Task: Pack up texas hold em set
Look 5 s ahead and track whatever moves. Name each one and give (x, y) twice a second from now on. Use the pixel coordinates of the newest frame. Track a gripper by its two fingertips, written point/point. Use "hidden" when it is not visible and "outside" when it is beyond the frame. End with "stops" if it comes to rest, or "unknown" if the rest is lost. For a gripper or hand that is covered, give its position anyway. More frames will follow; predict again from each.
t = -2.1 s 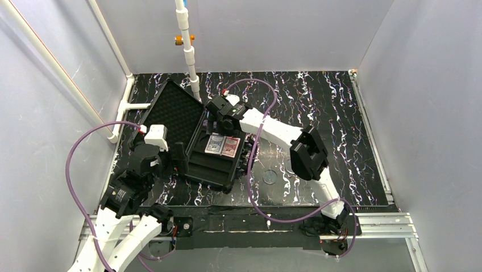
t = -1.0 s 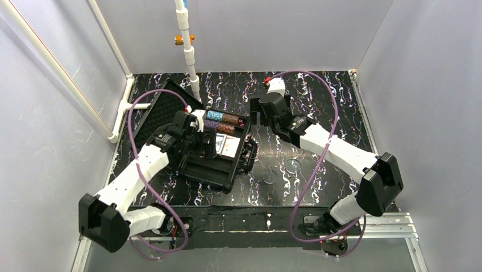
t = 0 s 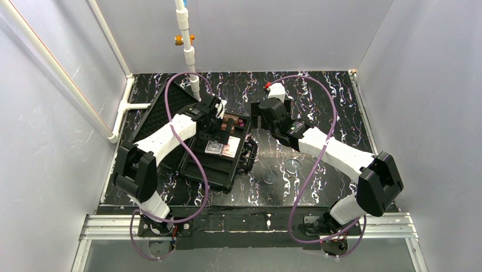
blue playing card deck: (215, 144) (214, 144) (211, 142) (203, 139) stops
left gripper: (224, 144)/(206, 140) (222, 144)/(206, 140) (219, 142)/(203, 138) (213, 141)/(196, 135) (212, 141)/(194, 135) (212, 141)/(194, 135) (213, 142)/(195, 136) (214, 142)/(196, 136) (214, 138)/(195, 133) (206, 134)/(188, 129) (206, 136)/(189, 132)
right gripper: (255, 128)/(285, 127) (251, 129)/(281, 128) (250, 131)/(280, 129) (249, 132)/(279, 131) stops

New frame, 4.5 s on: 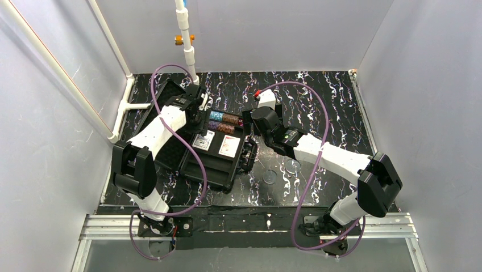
left gripper: (206, 134)/(188, 129) (206, 136)/(189, 132) (207, 139)/(190, 134) (208, 141)/(191, 136) (208, 139)/(191, 136) (207, 138)/(190, 135) (206, 138)/(190, 135) (206, 140)/(189, 137) (206, 142)/(189, 139) (209, 145)/(189, 141) (200, 138)/(174, 136)

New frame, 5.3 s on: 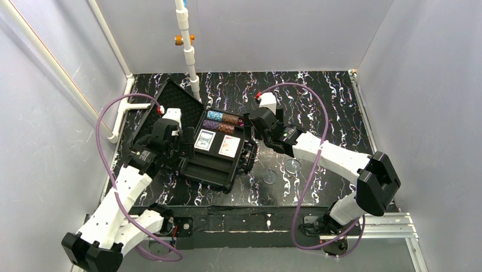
clear round button 1: (270, 177) (270, 177) (270, 177) (269, 177) (268, 177) (267, 177) (266, 170) (253, 154) (233, 148) (211, 147) (206, 144)
left gripper: (189, 131)/(157, 131) (187, 131)/(153, 131) (185, 131)/(149, 131) (184, 131)/(147, 132) (182, 131)/(143, 132) (180, 131)/(140, 133) (180, 131)/(140, 133) (180, 131)/(140, 133) (176, 130)/(136, 135) (170, 130)/(129, 138) (166, 131)/(125, 142)
right gripper: (249, 138)/(277, 136) (258, 146)/(282, 151) (262, 157)/(284, 162) (260, 170)/(282, 173) (259, 172)/(280, 175) (258, 174)/(277, 176) (257, 167)/(275, 168) (246, 150)/(263, 152) (225, 144)/(241, 146) (204, 148)/(219, 148) (198, 146)/(213, 145)

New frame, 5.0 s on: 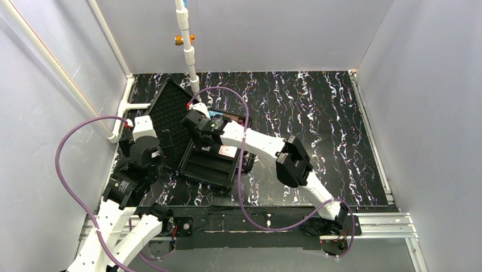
right gripper: (197, 146)/(213, 145) (197, 142)/(212, 141) (197, 141)/(212, 141) (195, 141)/(214, 140) (201, 131)/(223, 130) (221, 129)/(244, 130) (248, 140)/(271, 141) (269, 149)/(291, 152) (274, 155)/(296, 159) (279, 161)/(300, 166) (282, 164)/(302, 169)

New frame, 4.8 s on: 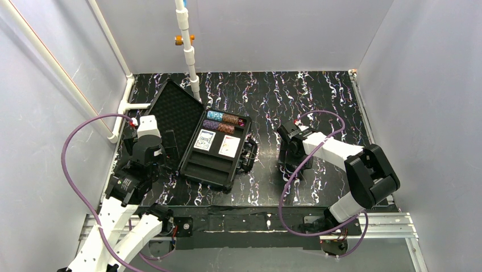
clear round button 2: (292, 165) (291, 165) (287, 161) (282, 154) (273, 140) (256, 129) (237, 129) (230, 138) (228, 143) stops
right gripper: (282, 165)/(302, 170) (282, 163)/(301, 169) (279, 157)/(298, 161) (275, 147)/(293, 151) (266, 135)/(284, 138) (251, 127)/(268, 128) (232, 128)/(248, 127) (222, 135)/(239, 135) (220, 140)/(237, 139) stops

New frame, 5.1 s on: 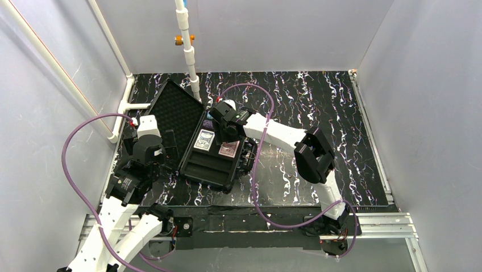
left gripper: (169, 131)/(128, 140) (169, 131)/(128, 140) (169, 131)/(128, 140) (171, 131)/(129, 139) (175, 131)/(134, 136) (170, 117)/(131, 120) (145, 107)/(116, 113) (128, 104)/(107, 119) (134, 116)/(116, 130) (139, 121)/(124, 136) (147, 120)/(132, 137)
right gripper: (220, 143)/(237, 141) (219, 144)/(237, 143) (216, 148)/(239, 145) (221, 139)/(246, 139) (230, 135)/(257, 135) (250, 139)/(278, 138) (261, 146)/(285, 146) (264, 153)/(287, 154) (266, 159)/(285, 159) (266, 164)/(282, 162) (263, 164)/(278, 161)

